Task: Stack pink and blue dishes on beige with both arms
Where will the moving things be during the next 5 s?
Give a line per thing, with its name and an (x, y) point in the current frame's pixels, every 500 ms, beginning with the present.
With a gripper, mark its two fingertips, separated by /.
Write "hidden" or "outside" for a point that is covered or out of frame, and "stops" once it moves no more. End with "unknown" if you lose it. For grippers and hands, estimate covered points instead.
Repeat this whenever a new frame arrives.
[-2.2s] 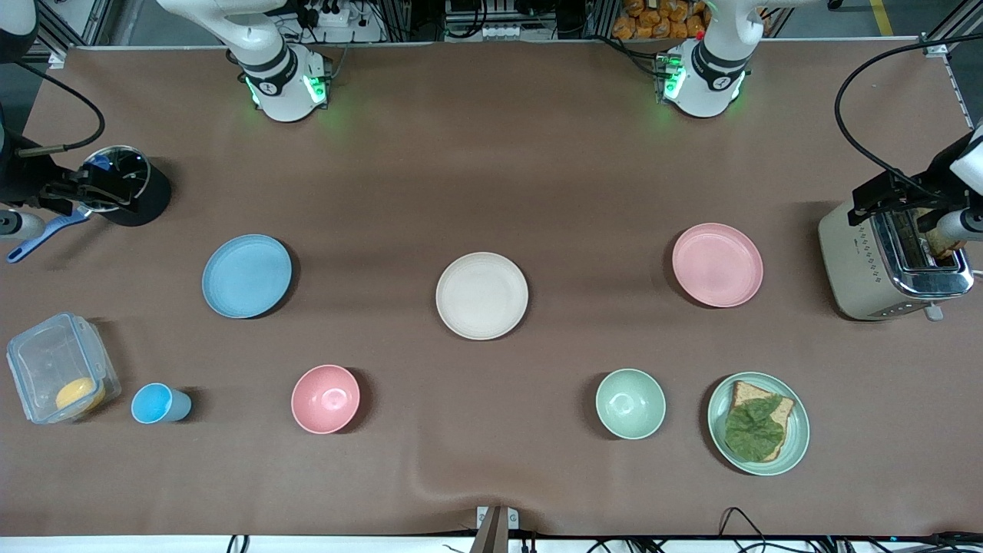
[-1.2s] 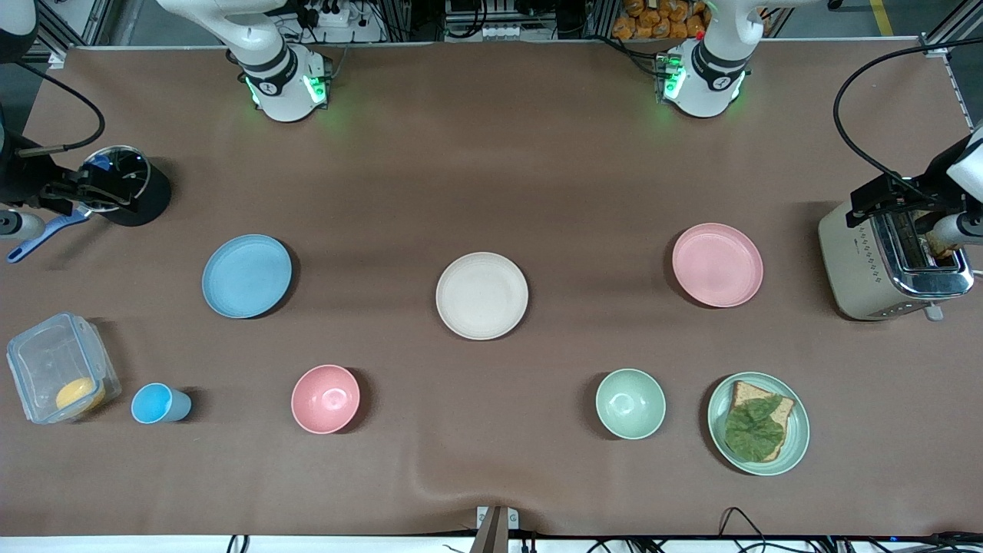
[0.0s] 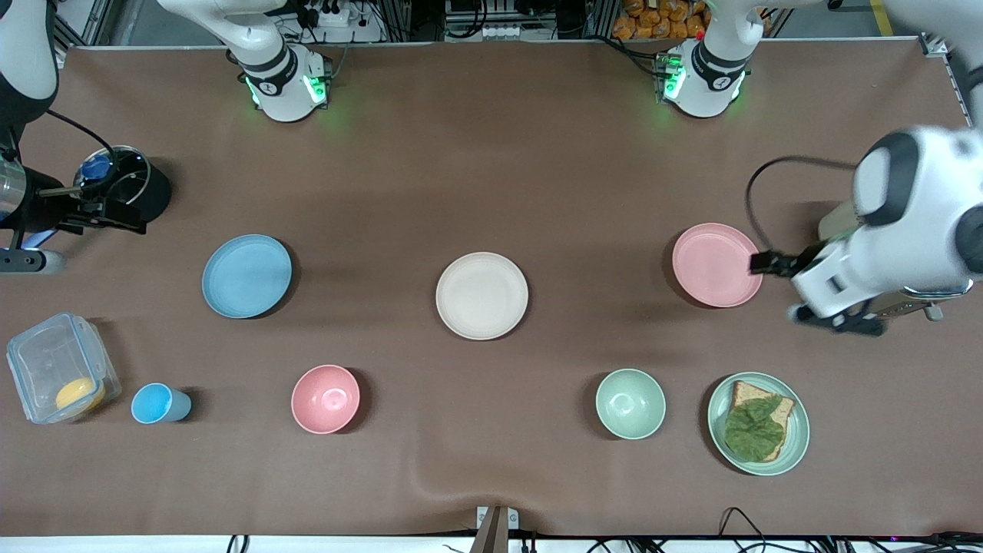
pink plate: (717, 264) (717, 264) (717, 264) (717, 264) (717, 264) (713, 275) (708, 287) (658, 292) (539, 286) (492, 281) (489, 287)
robot's left gripper: (754, 270)/(804, 279) (687, 301)/(731, 305) (667, 296)/(707, 293) (666, 278)/(706, 271) (666, 278)/(693, 272) (675, 279)/(680, 277) (684, 282)/(687, 281) (605, 277)/(608, 277) (498, 263)/(501, 264) (456, 253)/(458, 254) (449, 251)/(451, 252)
robot's right gripper: (85, 229)/(143, 228) (87, 252)/(141, 253) (87, 285)/(133, 280) (130, 292)/(166, 281) (162, 293)/(192, 281) (188, 289)/(214, 277) (206, 283)/(214, 279) (216, 280)/(217, 279) (206, 283)/(207, 283) (215, 283)/(216, 283) (215, 284)/(216, 284)

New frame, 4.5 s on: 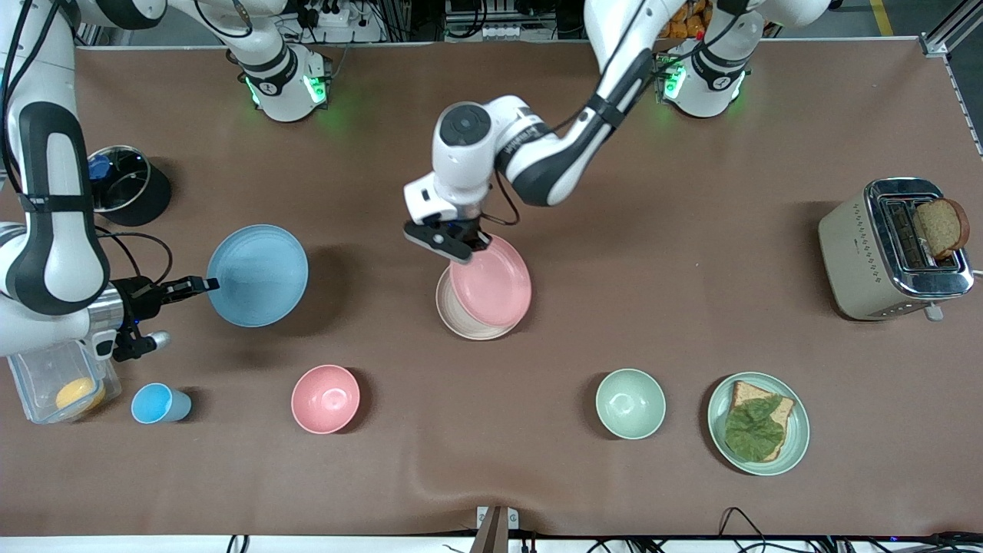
blue plate: (256, 275) (256, 276) (255, 278) (264, 278) (316, 278) (407, 280) (463, 283) (474, 288) (485, 292) stops
robot's left gripper: (454, 251)/(456, 252) (450, 252)/(452, 254) (456, 260)/(460, 263) (436, 249)/(465, 267) (511, 278)/(557, 291) (662, 330)/(719, 328) (772, 312)/(831, 307) (850, 254)/(912, 252) (854, 222)/(914, 219) stops
robot's right gripper: (216, 283)/(217, 283) (215, 284)/(216, 284) (213, 285)/(214, 285) (213, 285)/(214, 285) (268, 282)/(270, 281) (367, 280)/(369, 280) (419, 283)/(420, 283) (436, 287)/(441, 285) (418, 298)/(452, 290) (351, 317)/(393, 312) (234, 328)/(279, 328)

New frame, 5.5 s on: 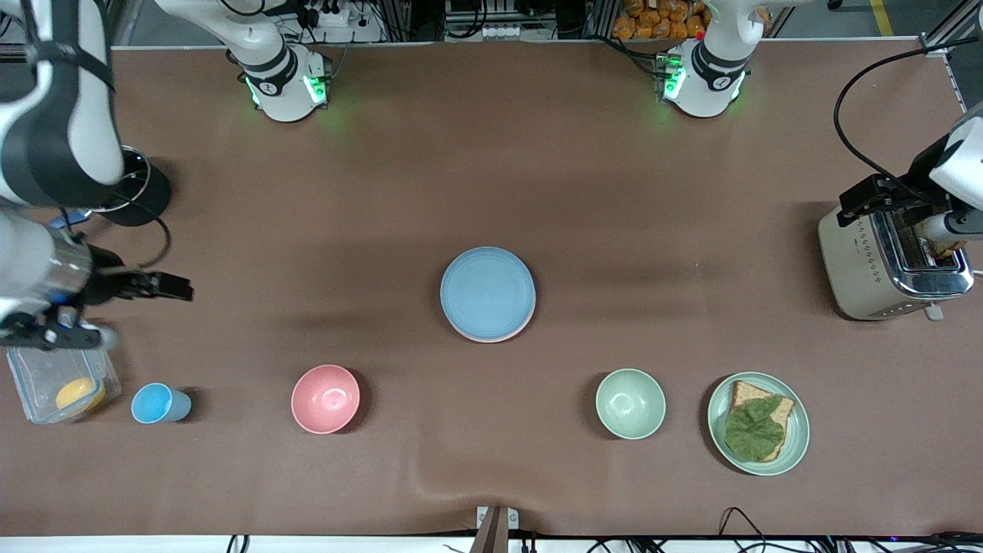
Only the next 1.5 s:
robot's right gripper: (138, 295)/(192, 296) (62, 238)/(119, 238) (64, 235)/(123, 232) (67, 237)/(128, 233)

